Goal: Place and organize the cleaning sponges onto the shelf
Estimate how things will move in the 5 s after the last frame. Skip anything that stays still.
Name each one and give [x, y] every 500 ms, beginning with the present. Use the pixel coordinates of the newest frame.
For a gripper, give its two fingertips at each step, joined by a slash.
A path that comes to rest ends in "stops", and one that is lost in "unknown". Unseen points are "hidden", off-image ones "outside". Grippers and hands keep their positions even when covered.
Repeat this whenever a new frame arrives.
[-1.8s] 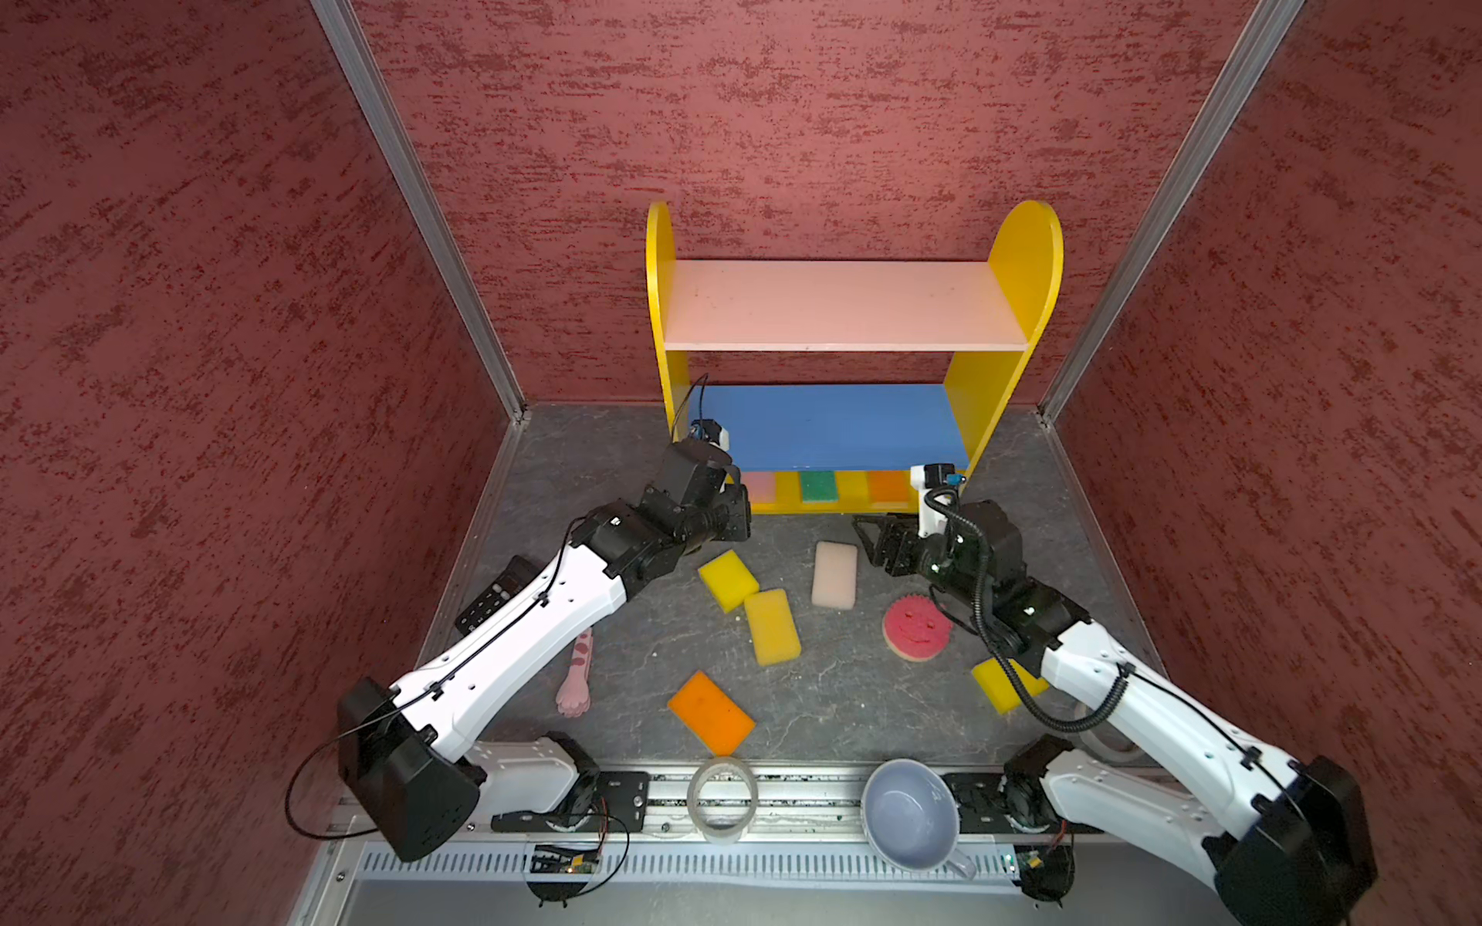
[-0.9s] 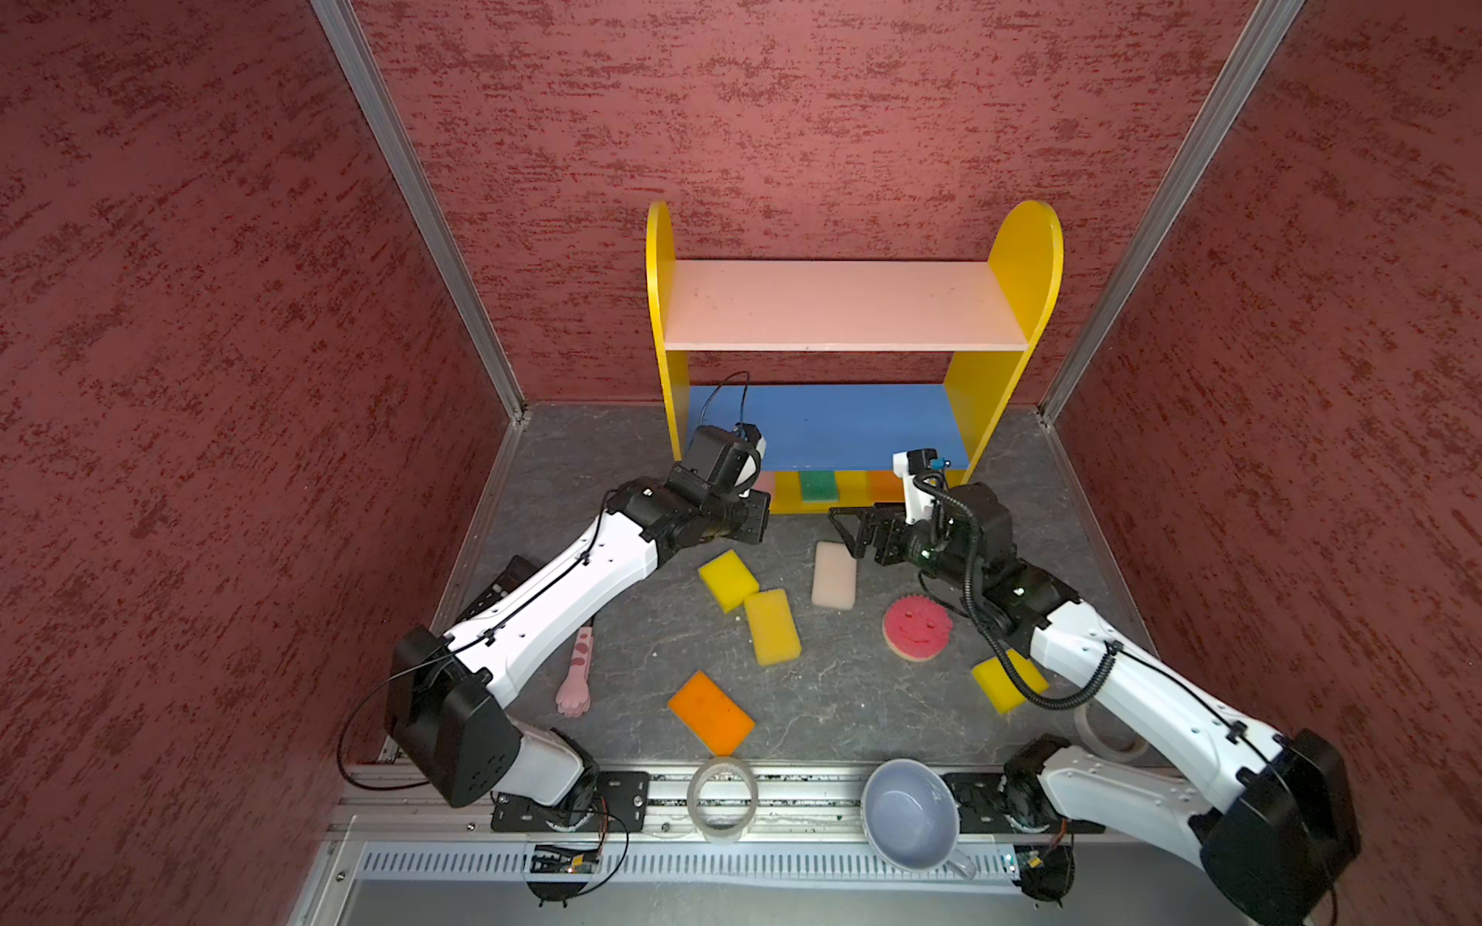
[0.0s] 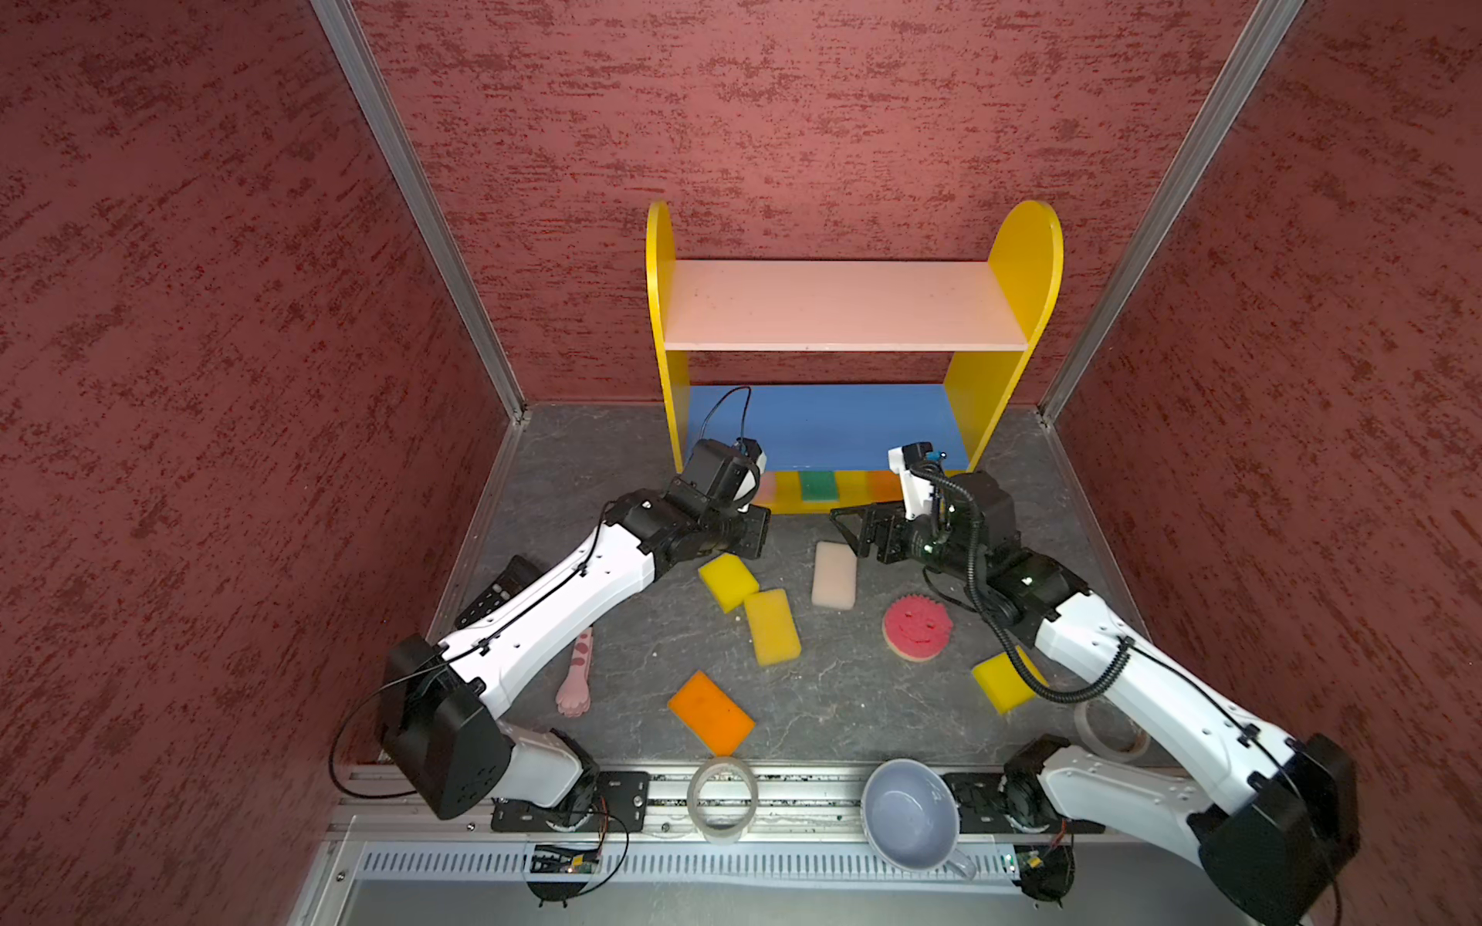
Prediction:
mustard-yellow rectangular sponge: [771, 625] [772, 625] [784, 629] [790, 579] [791, 533] [790, 512] [783, 488] [764, 444] [757, 424] stops
robot's left gripper: [759, 525]/[762, 526] [747, 592]/[772, 598] [768, 640]/[787, 645] [783, 615]/[785, 616] [776, 536]/[780, 536] [780, 533]/[785, 533] [748, 514]/[784, 518] [632, 525]/[674, 517] [638, 537]/[683, 529] stops
robot's right gripper: [830, 516]/[867, 510] [826, 567]/[860, 565] [826, 569]/[860, 567] [824, 569]/[859, 567] [793, 531]/[818, 530] [787, 523]/[802, 525] [789, 503]/[789, 503] [774, 455]/[775, 455] [765, 433]/[765, 433] [765, 434]/[771, 439] [769, 426]/[785, 437]

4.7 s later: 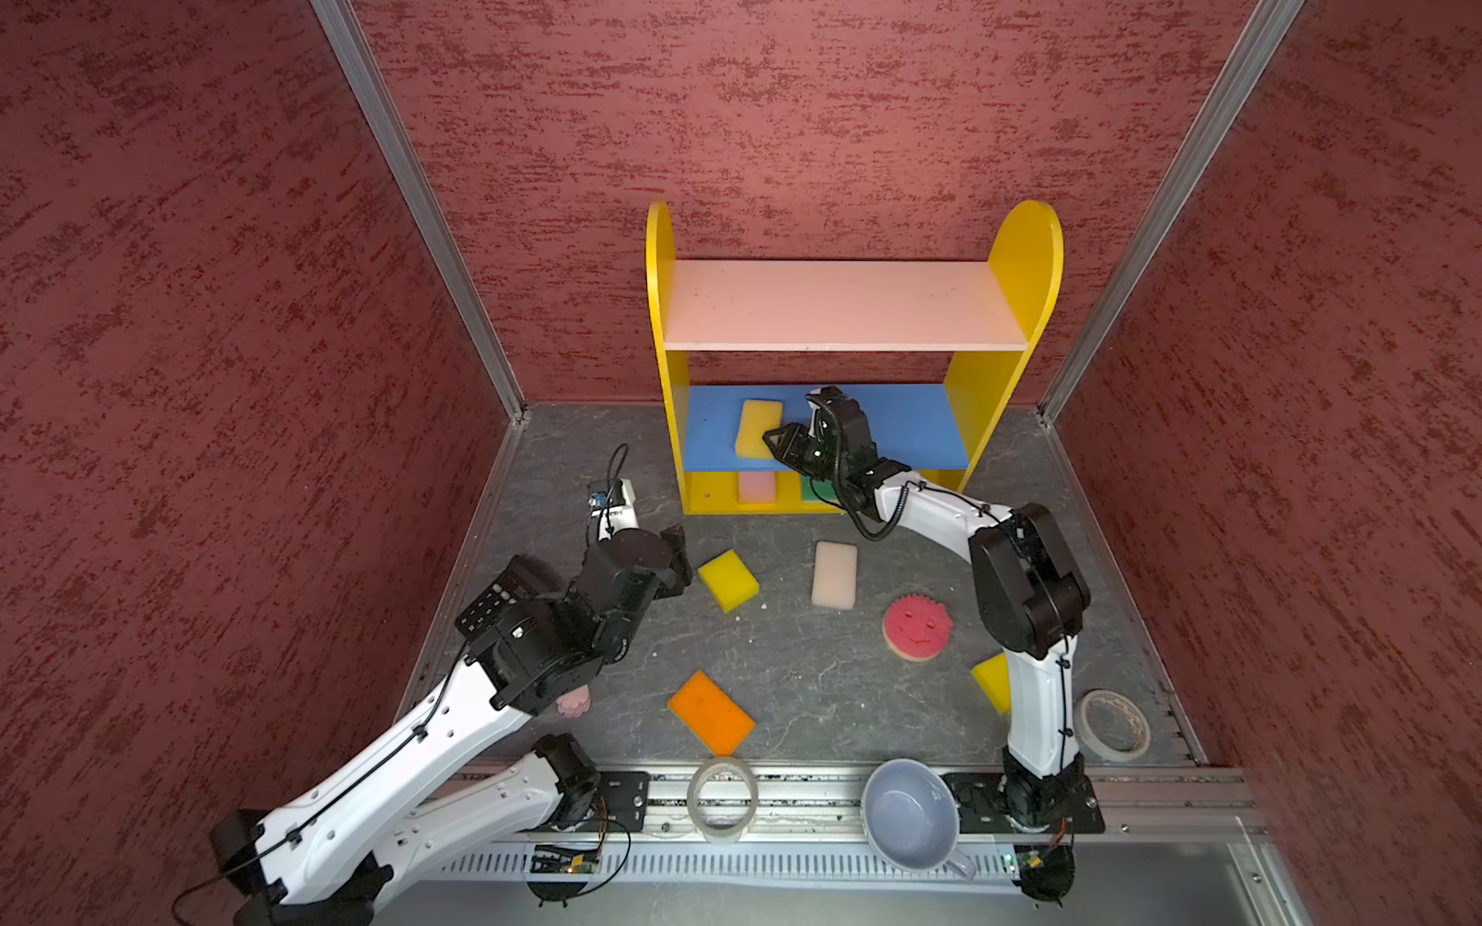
robot's left gripper: [635, 538]/[682, 530] [649, 533]/[697, 526] [658, 529]/[707, 522] stops
robot's right gripper: [768, 434]/[779, 440] [767, 425]/[786, 437] [767, 427]/[788, 437] [766, 433]/[781, 439] [770, 435]/[775, 437] [771, 437]/[775, 438] [772, 437]/[775, 438] [778, 437]/[781, 438] [778, 438]/[786, 441] [773, 435]/[793, 442] [782, 416]/[808, 425]

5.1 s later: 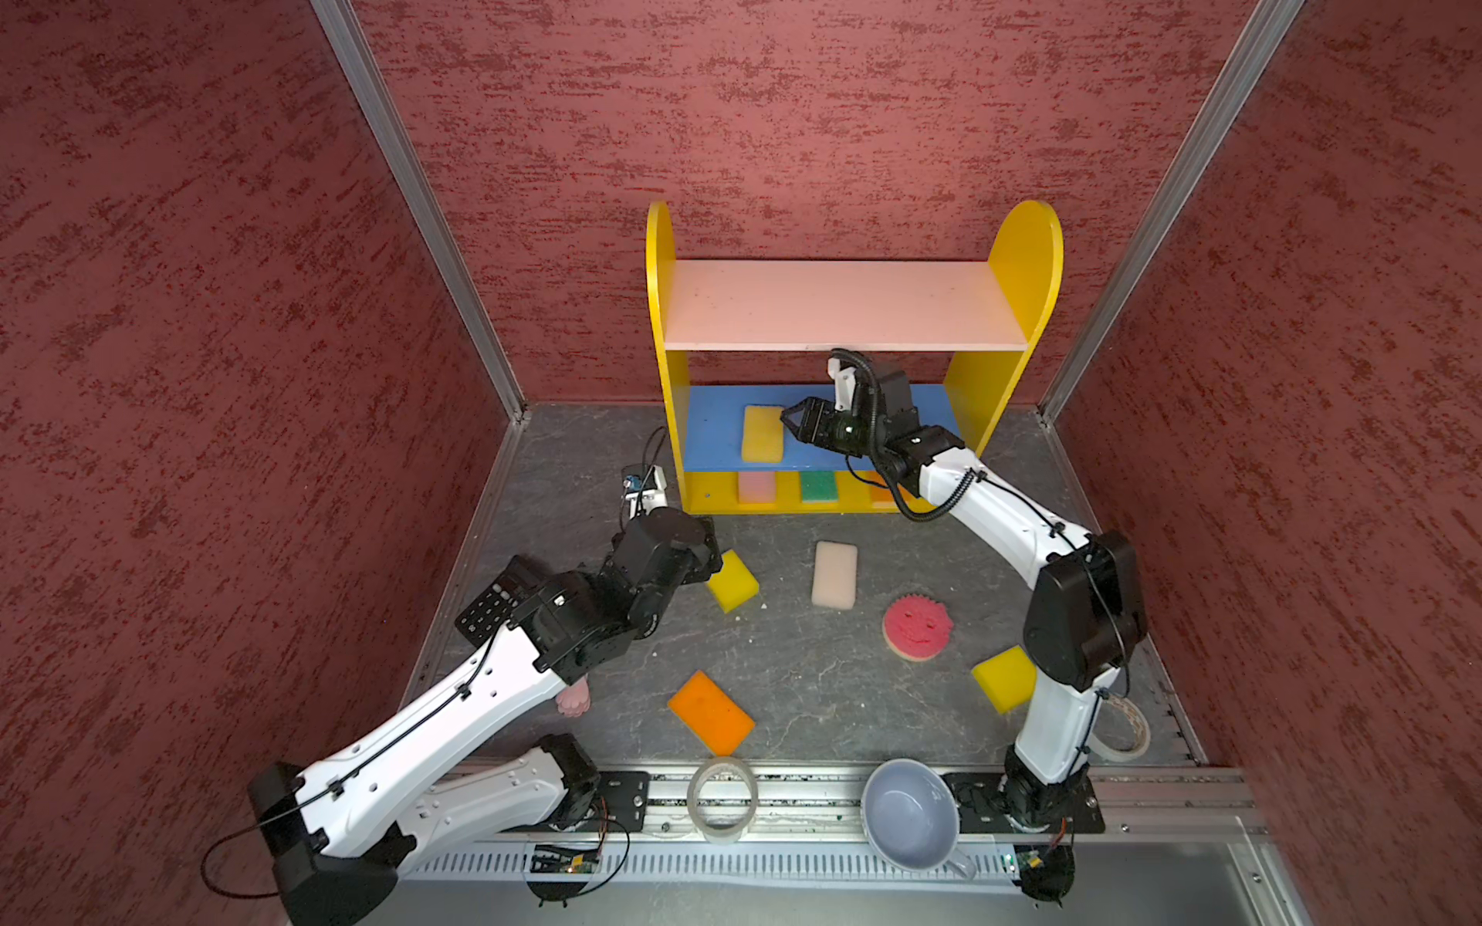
bright yellow sponge: [729, 581] [729, 581] [729, 581] [729, 581] [729, 581] [729, 581] [729, 581] [729, 581] [734, 583] [792, 541] [807, 526]
robot's left gripper: [659, 529]/[711, 521] [655, 528]/[706, 518] [652, 528]/[703, 517] [649, 529]/[699, 517] [650, 529]/[701, 518] [655, 530]/[707, 519] [650, 558]/[701, 543] [676, 589]/[718, 573] [720, 584]/[732, 579] [782, 543]/[788, 542] [796, 529]/[804, 528]
robot's right gripper: [785, 415]/[807, 422] [777, 436]/[800, 445] [779, 442]/[788, 446] [781, 437]/[781, 437] [785, 437]/[785, 437] [785, 437]/[797, 441] [810, 434]/[833, 441] [841, 507]/[867, 511] [847, 530]/[873, 531] [840, 542]/[868, 542] [826, 539]/[850, 540]

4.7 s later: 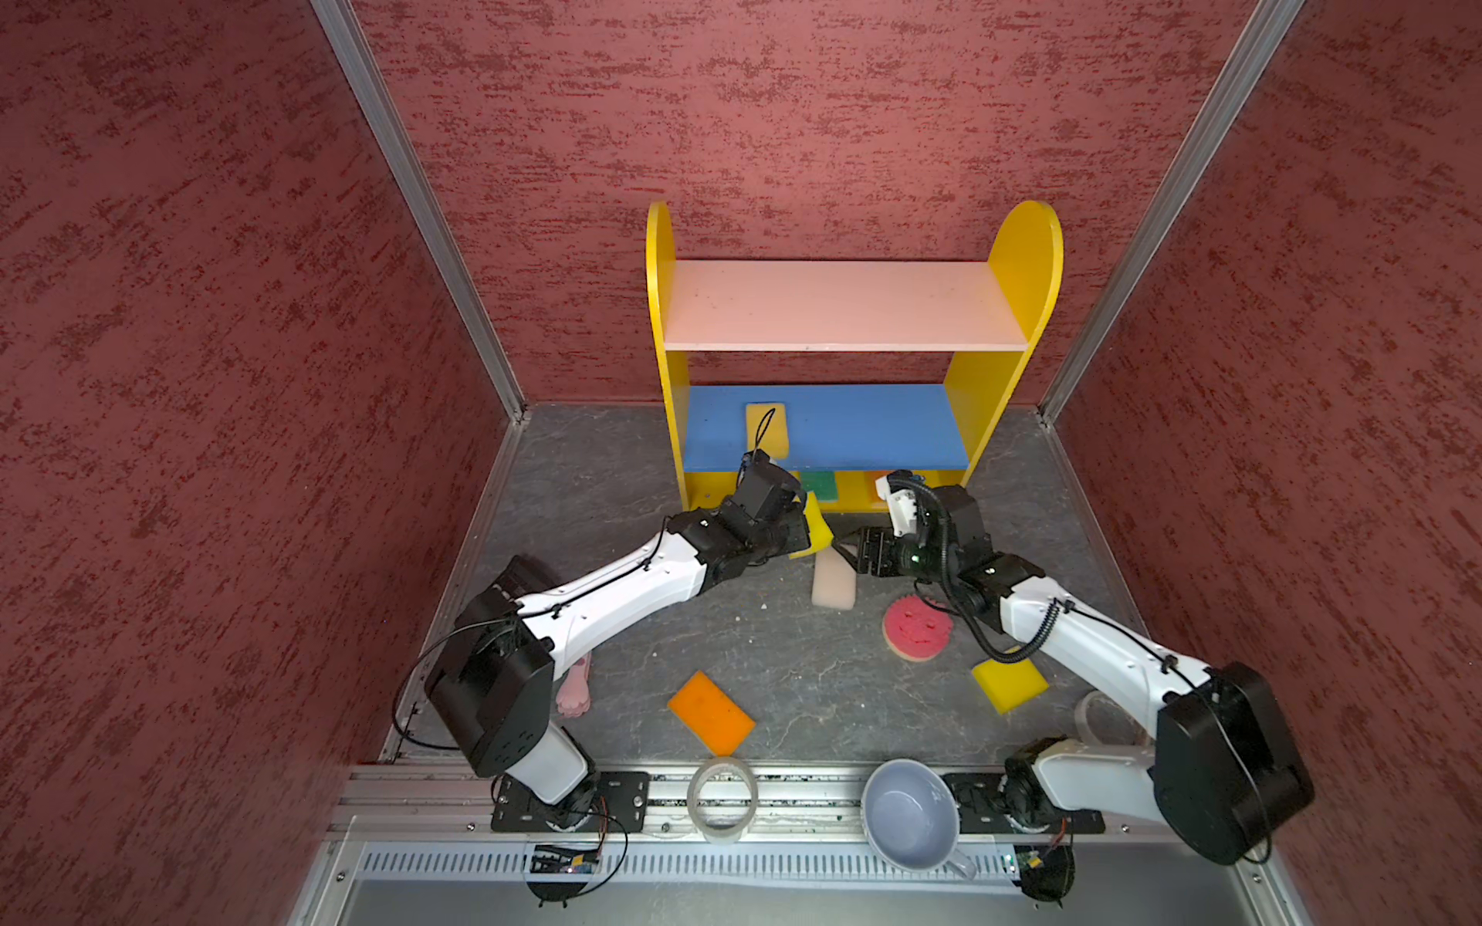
bright yellow sponge: [806, 528] [808, 526] [822, 509] [830, 459] [835, 420] [832, 429] stops
robot's left gripper: [794, 526]/[802, 524] [800, 527]/[807, 526] [797, 519]/[829, 515] [749, 487]/[799, 480] [701, 511]/[760, 500] [687, 515]/[748, 502] [690, 520]/[750, 507] [688, 519]/[748, 506] [690, 520]/[749, 506] [688, 530]/[748, 517] [730, 566]/[783, 560]
robot's right gripper: [832, 542]/[860, 542] [827, 533]/[849, 534] [829, 528]/[829, 528] [854, 447]/[854, 447] [846, 429]/[847, 429] [843, 440]/[845, 442] [840, 435]/[847, 440] [838, 432]/[853, 443] [837, 429]/[860, 447] [857, 435]/[886, 451] [885, 501]/[916, 513]

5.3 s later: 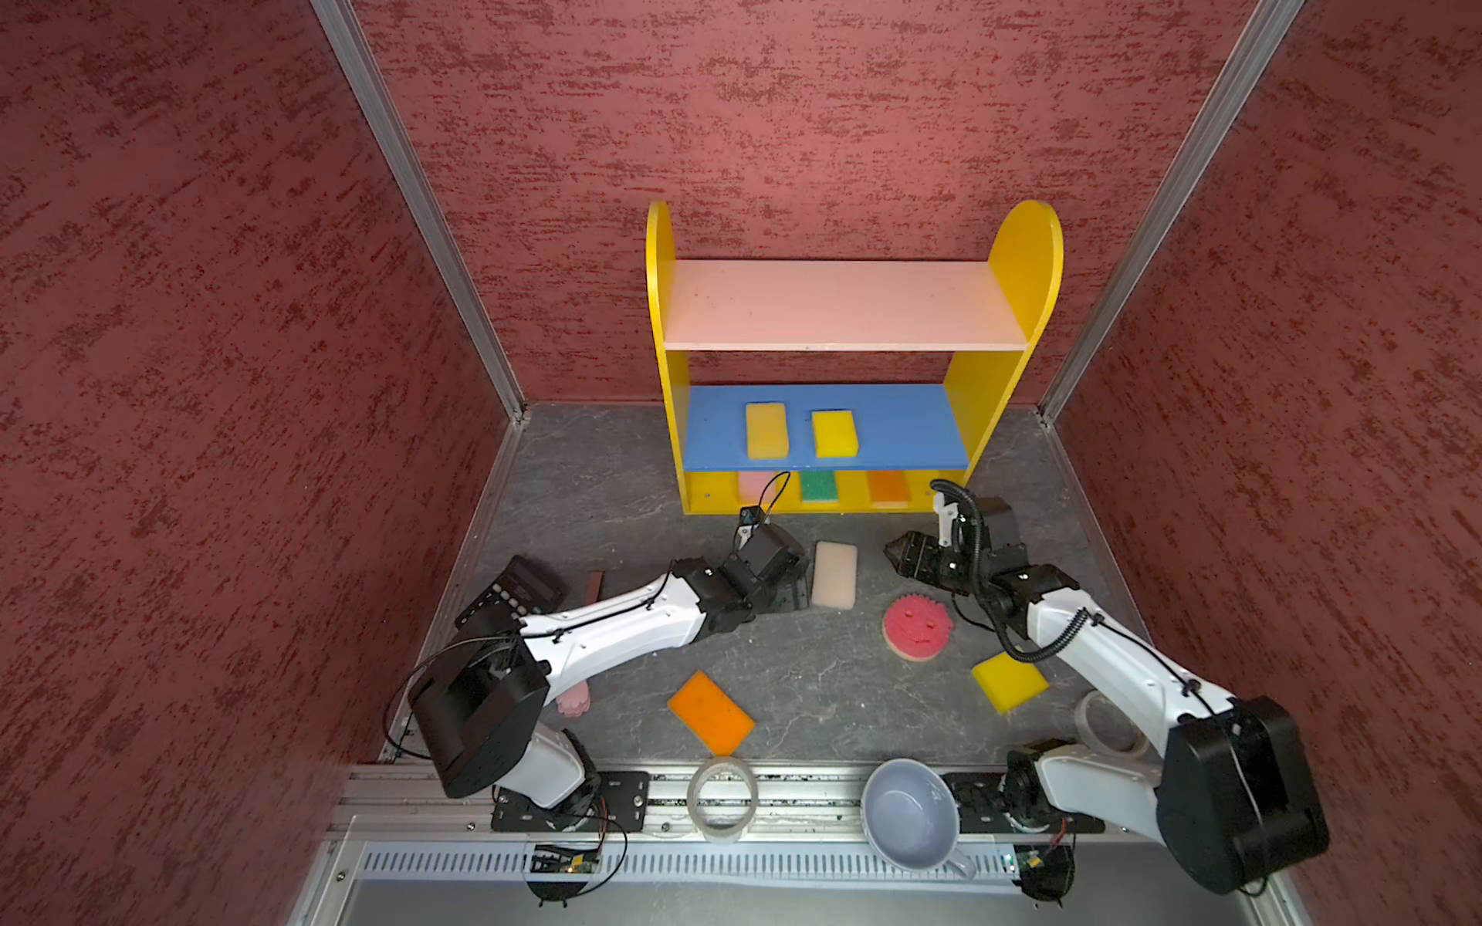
orange rectangular sponge: [711, 713] [711, 713] [710, 713] [710, 703] [743, 645] [825, 523] [894, 454] [896, 435] stops
robot's left gripper: [752, 585]/[802, 581] [666, 609]/[720, 582] [583, 619]/[629, 574] [586, 619]/[620, 588] [631, 600]/[664, 577] [664, 587]/[696, 569] [680, 581]/[714, 566] [672, 578]/[707, 561] [672, 584]/[707, 567] stops
robot's right gripper: [884, 549]/[914, 559] [784, 626]/[812, 608] [717, 701]/[736, 674] [714, 708]/[720, 700] [753, 640]/[753, 640] [843, 525]/[843, 525] [906, 450]/[906, 450] [908, 433]/[908, 433] [912, 429]/[914, 429] [906, 431]/[918, 430] [907, 425]/[927, 425]

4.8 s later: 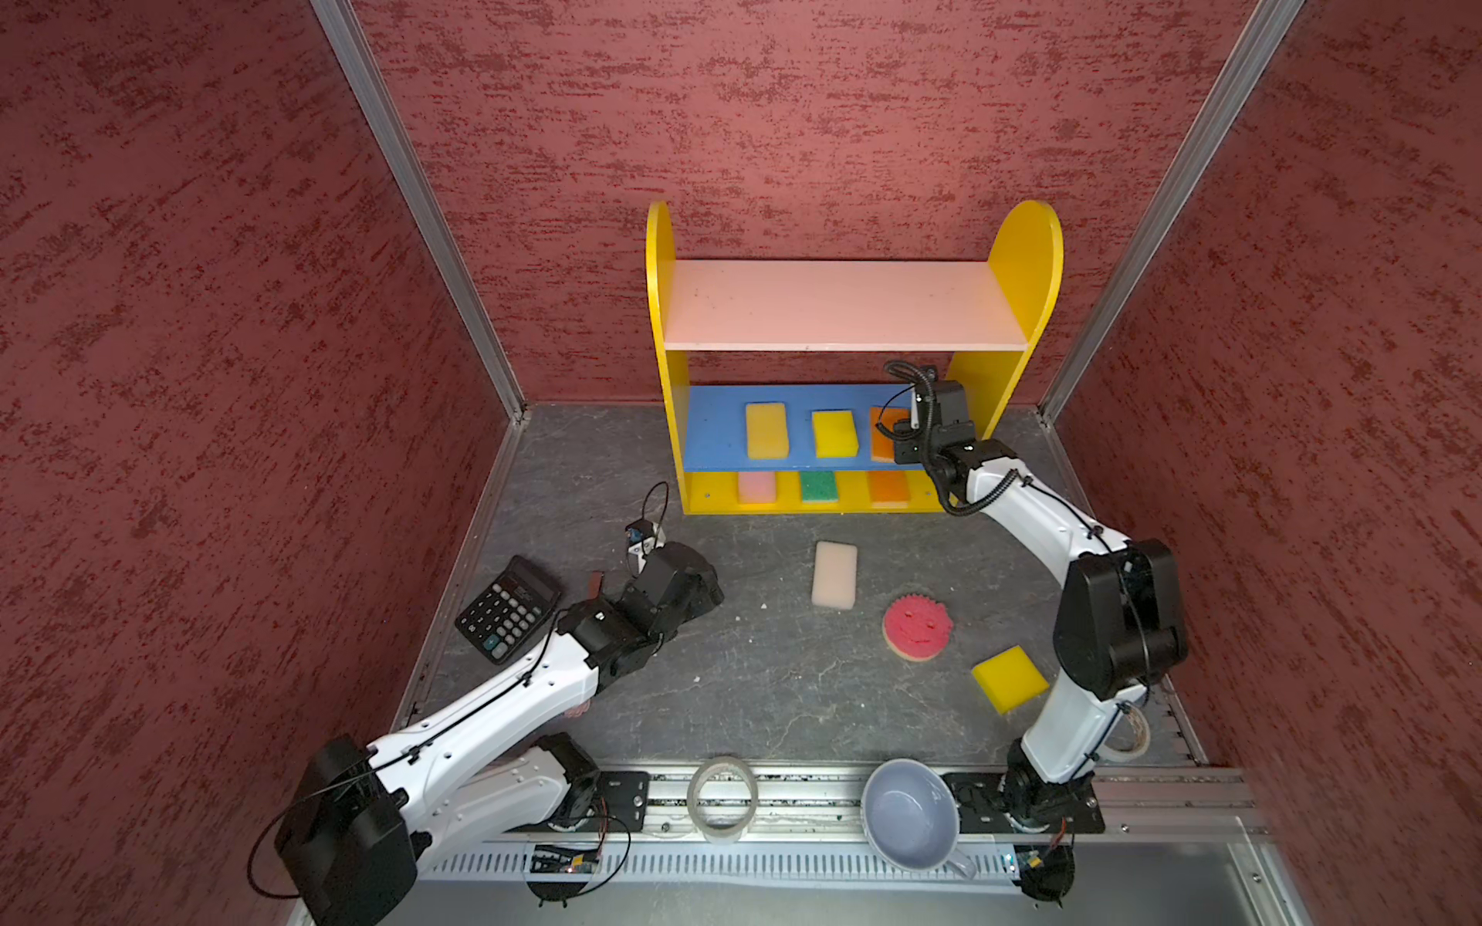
robot's right gripper: [906, 430]/[926, 429] [896, 441]/[896, 441] [884, 457]/[884, 457] [895, 452]/[895, 452] [910, 449]/[910, 449] [890, 449]/[890, 449] [876, 451]/[876, 451] [877, 448]/[877, 448] [910, 420]/[923, 426] [909, 426]/[928, 433] [913, 432]/[919, 434]

